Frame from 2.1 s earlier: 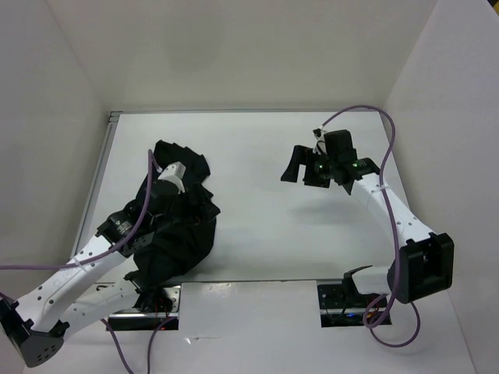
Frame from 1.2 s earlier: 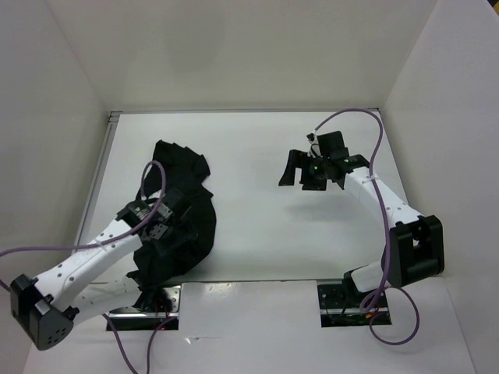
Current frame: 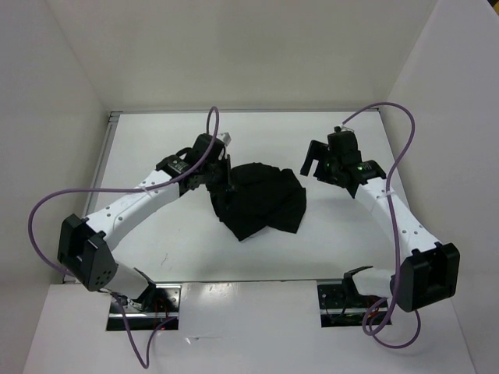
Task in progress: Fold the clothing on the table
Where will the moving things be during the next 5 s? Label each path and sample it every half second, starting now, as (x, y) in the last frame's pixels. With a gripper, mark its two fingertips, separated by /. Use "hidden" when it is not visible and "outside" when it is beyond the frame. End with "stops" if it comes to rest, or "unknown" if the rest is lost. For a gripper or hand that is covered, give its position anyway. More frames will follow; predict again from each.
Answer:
black pleated skirt: (260, 198) (251, 206) (233, 214) (241, 204) (241, 204) (241, 204) (241, 204) (241, 204) (241, 203) (240, 203) (247, 200)
robot's left gripper: (237, 188)/(237, 188) (241, 197)/(241, 197) (266, 162)/(267, 162) (265, 155)/(285, 156) (228, 178)/(250, 180) (209, 176)/(232, 182) (208, 178)/(227, 195) (216, 194)/(229, 212) (212, 187)/(223, 204) (224, 186)/(224, 186) (233, 156)/(233, 156)
robot's right gripper: (303, 170)/(327, 177) (304, 169)/(328, 177) (305, 169)/(330, 177) (307, 168)/(332, 176) (299, 178)/(309, 183) (290, 176)/(295, 180) (290, 176)/(290, 176) (290, 176)/(290, 176) (290, 177)/(290, 177) (289, 176)/(289, 176) (297, 166)/(297, 166)

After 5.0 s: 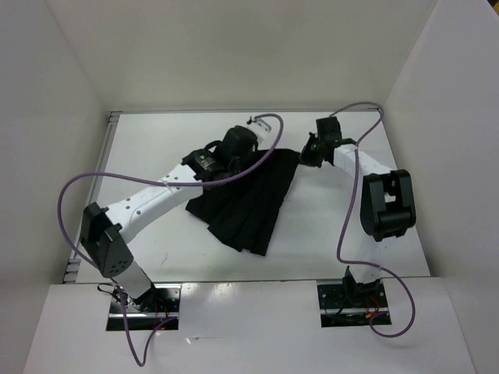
black pleated skirt: (248, 199) (272, 151) (263, 168) (253, 186) (250, 183) (251, 178) (253, 190) (257, 199) (261, 208) (267, 221) (267, 219)
robot's left gripper: (232, 153)/(232, 153) (212, 127)/(212, 127) (191, 128)/(191, 128) (186, 133)/(186, 133) (221, 130)/(221, 130) (209, 131)/(209, 131) (202, 91)/(202, 91) (201, 111)/(201, 111) (197, 197)/(211, 198) (213, 193)/(213, 193) (212, 195)/(212, 195)
robot's right gripper: (298, 161)/(298, 161) (318, 107)/(318, 107) (329, 122)/(329, 122) (330, 132)/(330, 132) (305, 146)/(305, 146) (303, 143)/(303, 143) (308, 109)/(308, 109) (311, 118)/(311, 118) (303, 182)/(314, 184) (305, 187)/(306, 188) (304, 201)/(304, 201)

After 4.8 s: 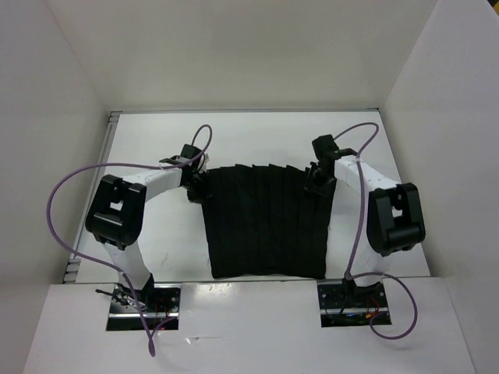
black pleated skirt: (267, 221) (262, 209) (254, 192) (253, 191) (253, 191) (254, 190) (258, 187) (260, 185) (260, 184) (258, 157) (251, 189)
robot's left gripper: (211, 204)/(211, 204) (203, 179)/(203, 179) (187, 155)/(198, 150) (185, 217)/(195, 212) (194, 234)/(201, 231) (206, 236)/(206, 236) (208, 225)/(208, 225) (207, 222)/(207, 222) (206, 221)/(206, 221) (207, 157)/(207, 157) (187, 188)/(187, 188)
robot's right gripper: (306, 197)/(307, 198) (297, 179)/(297, 179) (304, 155)/(312, 158) (308, 196)/(320, 200) (310, 196)/(323, 201) (311, 203)/(323, 209) (303, 216)/(315, 221) (304, 229)/(312, 232) (303, 238)/(303, 238) (311, 160)/(311, 160) (312, 201)/(312, 201)

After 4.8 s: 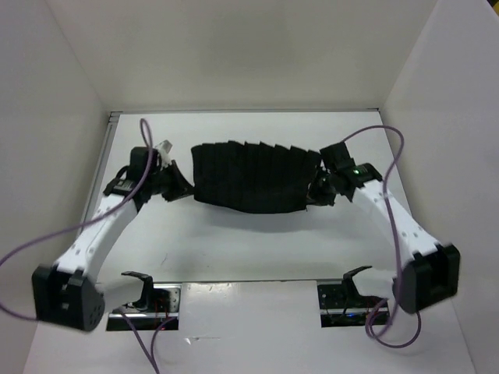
black pleated skirt: (254, 176) (246, 215) (246, 168) (250, 167) (251, 188) (251, 191) (253, 184) stops
robot's left gripper: (196, 190)/(196, 190) (194, 190)/(194, 190) (195, 147)/(195, 147) (188, 160)/(188, 160) (188, 198)/(188, 198) (192, 179)/(192, 179) (191, 170)/(202, 162) (187, 163)/(192, 159) (189, 171)/(189, 171) (192, 175)/(192, 175) (193, 175)/(193, 175)
robot's right gripper: (306, 201)/(306, 201) (309, 201)/(309, 201) (305, 173)/(305, 173) (307, 165)/(307, 165) (309, 210)/(309, 210) (302, 191)/(302, 191) (298, 159)/(305, 164) (301, 151)/(314, 156) (291, 162)/(303, 165) (286, 165)/(297, 168) (288, 166)/(288, 166)

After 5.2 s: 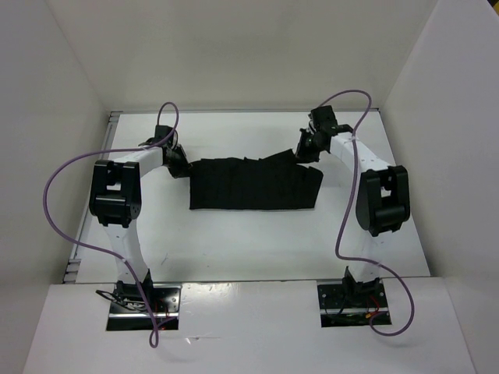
black pleated skirt: (255, 183) (260, 187) (265, 186) (265, 186) (265, 187) (270, 188) (266, 187) (265, 188) (271, 188) (282, 185) (278, 184)
robot's left gripper: (193, 175)/(193, 175) (193, 175)/(193, 175) (193, 175)/(193, 175) (201, 162)/(205, 160) (232, 177)/(233, 177) (232, 176)/(234, 175) (251, 193)/(251, 193) (260, 207)/(260, 207) (268, 210)/(268, 210) (292, 213)/(292, 213) (275, 197)/(279, 197)
robot's right gripper: (293, 162)/(293, 162) (304, 174)/(304, 174) (313, 175)/(314, 175) (314, 166)/(332, 177) (311, 187)/(332, 201) (323, 201)/(326, 204) (318, 199)/(318, 199) (316, 198)/(316, 198) (315, 193)/(315, 193) (311, 166)/(311, 166) (309, 166)/(309, 166)

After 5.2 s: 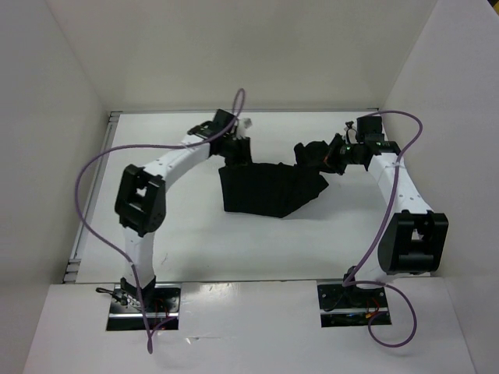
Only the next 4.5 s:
black pleated skirt: (277, 184) (271, 184) (265, 185) (259, 185) (257, 186) (256, 187) stops
robot's left gripper: (251, 173)/(256, 173) (221, 193)/(222, 192) (232, 197)/(233, 196) (232, 197)/(233, 197) (224, 194)/(227, 193) (229, 161)/(230, 161) (228, 215)/(229, 215) (230, 210)/(232, 210) (220, 180)/(229, 178) (202, 213)/(214, 209)
robot's right gripper: (309, 166)/(309, 166) (299, 169)/(299, 169) (265, 166)/(265, 166) (243, 174)/(243, 174) (226, 168)/(237, 178) (260, 154)/(265, 159) (283, 162)/(288, 169) (272, 174)/(277, 179) (274, 165)/(281, 171) (305, 187)/(321, 195)

